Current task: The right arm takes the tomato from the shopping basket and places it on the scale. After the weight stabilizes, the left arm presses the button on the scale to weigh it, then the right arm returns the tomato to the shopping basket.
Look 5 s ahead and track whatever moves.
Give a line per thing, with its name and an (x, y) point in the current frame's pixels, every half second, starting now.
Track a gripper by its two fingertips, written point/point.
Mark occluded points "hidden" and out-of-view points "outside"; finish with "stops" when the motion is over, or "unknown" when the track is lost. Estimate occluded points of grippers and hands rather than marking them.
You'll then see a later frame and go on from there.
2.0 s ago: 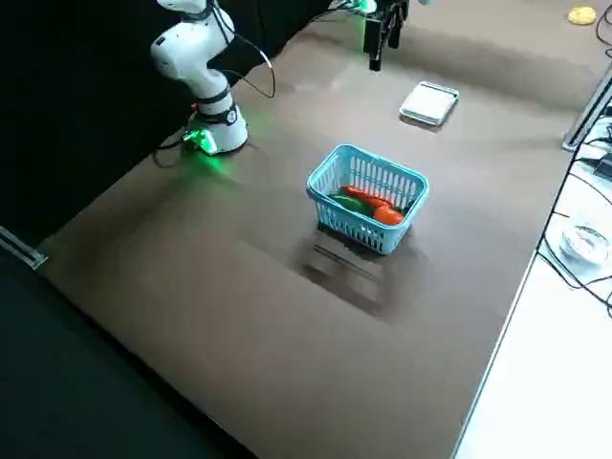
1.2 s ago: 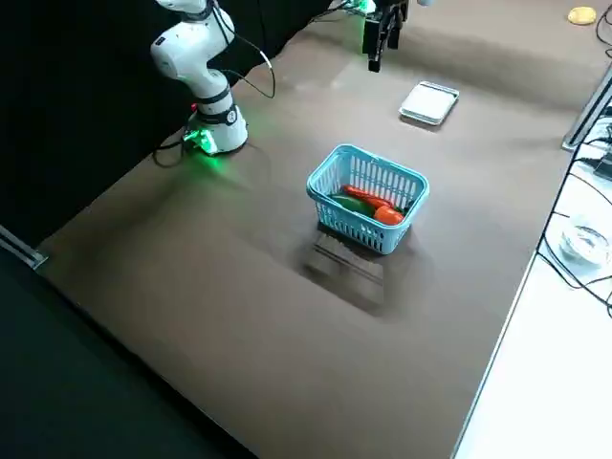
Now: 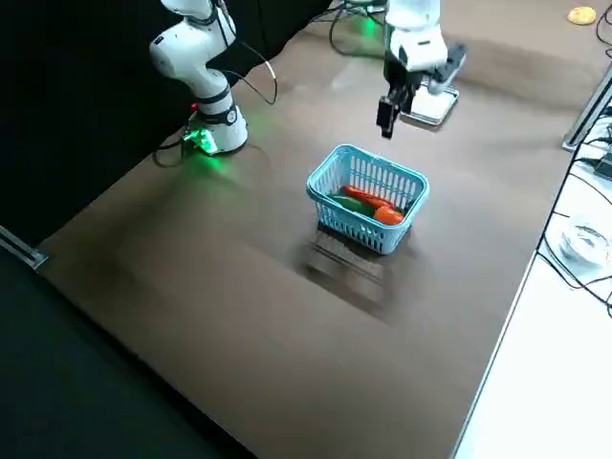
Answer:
red tomato: (388, 218) (388, 218) (388, 218) (388, 218) (388, 218) (388, 218) (389, 218) (390, 218) (391, 217) (392, 211) (392, 199)
robot's right gripper: (388, 138)/(405, 115) (394, 173)/(410, 148) (391, 203)/(407, 179) (387, 214)/(402, 191) (382, 223)/(397, 199) (384, 227)/(398, 203) (381, 230)/(396, 206) (380, 231)/(394, 209) (382, 230)/(394, 211) (383, 226)/(395, 207) (380, 209)/(392, 189)

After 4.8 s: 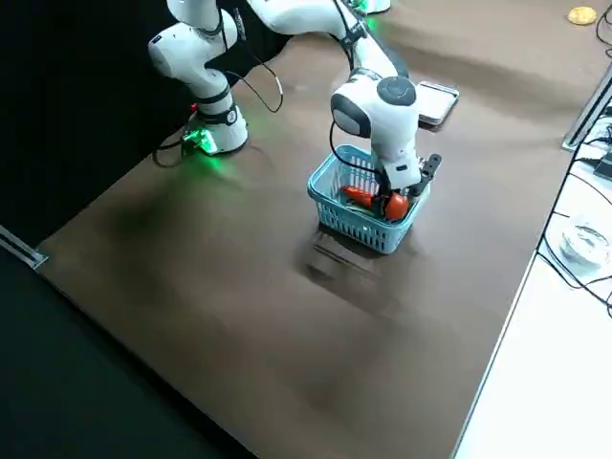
red tomato: (393, 207) (389, 186) (399, 152) (414, 110) (429, 79) (437, 67) (434, 77) (430, 87) (428, 95) (427, 100) (427, 100)
robot's left gripper: outside outside outside outside outside outside (470, 15)/(470, 15) (460, 32)/(460, 32) stops
robot's right gripper: (382, 215)/(394, 195) (378, 196)/(390, 176) (386, 166)/(397, 145) (409, 121)/(413, 102) (431, 74)/(432, 57) (435, 77)/(440, 59) (428, 85)/(435, 66) (424, 97)/(431, 78) (422, 108)/(429, 89) stops

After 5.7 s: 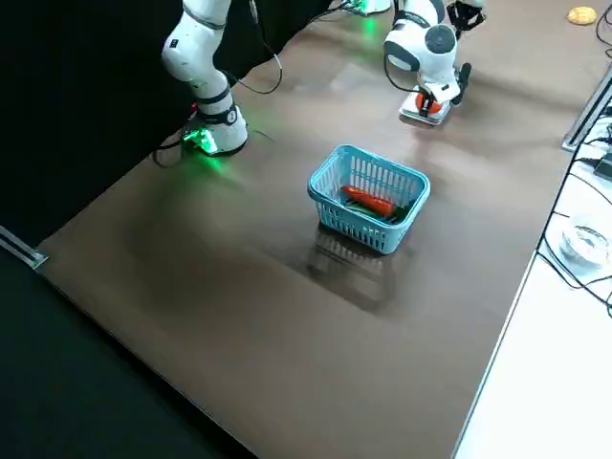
robot's left gripper: (460, 33)/(460, 33) (460, 33)/(460, 33) (460, 33)/(460, 33) (460, 33)/(460, 33) (460, 33)/(460, 33) (460, 33)/(460, 33) (460, 33)/(460, 33) (450, 49)/(450, 49) (443, 64)/(444, 65) (446, 73)/(446, 73) (443, 78)/(443, 79)
robot's right gripper: (425, 113)/(430, 93) (424, 112)/(430, 92) (423, 114)/(430, 90) (421, 113)/(428, 89) (423, 115)/(431, 90) (423, 115)/(431, 90) (437, 104)/(446, 76) (434, 126)/(441, 98) (399, 103)/(408, 79) (378, 85)/(393, 61) (378, 85)/(396, 62)

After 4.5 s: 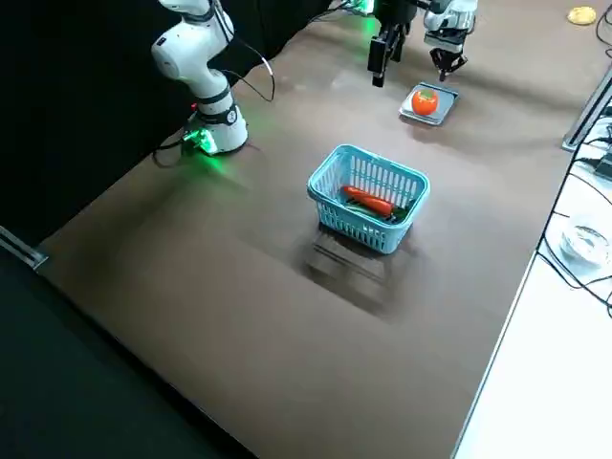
robot's left gripper: (446, 74)/(446, 74) (443, 79)/(443, 79) (439, 82)/(439, 82) (439, 83)/(439, 83) (438, 84)/(438, 84) (437, 85)/(437, 85) (437, 85)/(437, 85) (440, 82)/(441, 82) (475, 36)/(475, 36) outside outside
robot's right gripper: (378, 84)/(394, 61) (378, 85)/(396, 62) (379, 84)/(398, 62) (379, 84)/(398, 62) (379, 84)/(398, 62) (379, 84)/(398, 61) (379, 84)/(398, 62) (379, 84)/(398, 62) (381, 83)/(399, 60) (412, 54)/(425, 25) (426, 73)/(439, 41)

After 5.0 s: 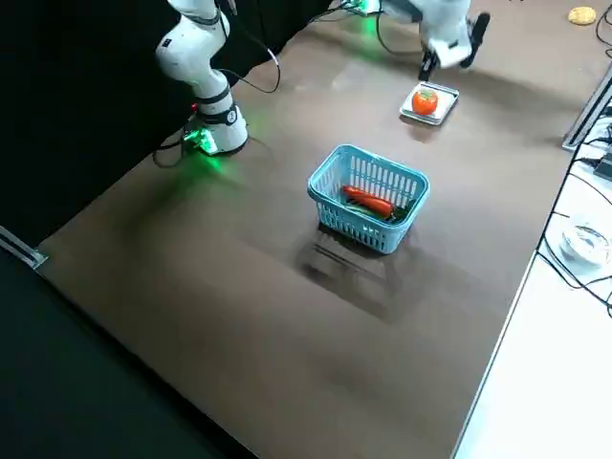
robot's right gripper: (426, 73)/(439, 41) (428, 100)/(437, 69) (429, 111)/(435, 82) (425, 120)/(429, 92) (422, 123)/(425, 97) (421, 120)/(424, 94) (420, 118)/(423, 92) (421, 113)/(423, 94) (422, 113)/(424, 94) (430, 101)/(434, 81) (429, 105)/(434, 83)

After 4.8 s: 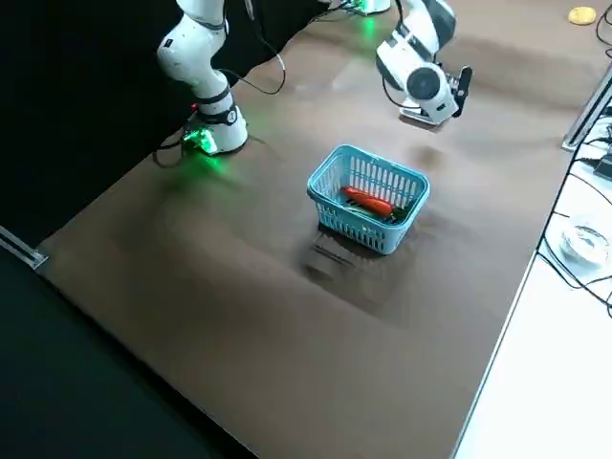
red tomato: hidden hidden hidden (402, 176) (398, 198) (392, 209) (391, 210) (391, 213) stops
green cucumber: (360, 214) (360, 214) (360, 214) (360, 214) (360, 214) (360, 214) (360, 214) (355, 209) (350, 203) stops
robot's right gripper: (430, 102)/(435, 80) (422, 122)/(427, 100) (405, 155)/(410, 135) (395, 181)/(402, 162) (393, 201)/(400, 183) (387, 213)/(394, 196) (386, 214)/(393, 196) (386, 214)/(393, 196) (385, 214)/(394, 192) (396, 177)/(407, 150) (375, 115)/(387, 88)

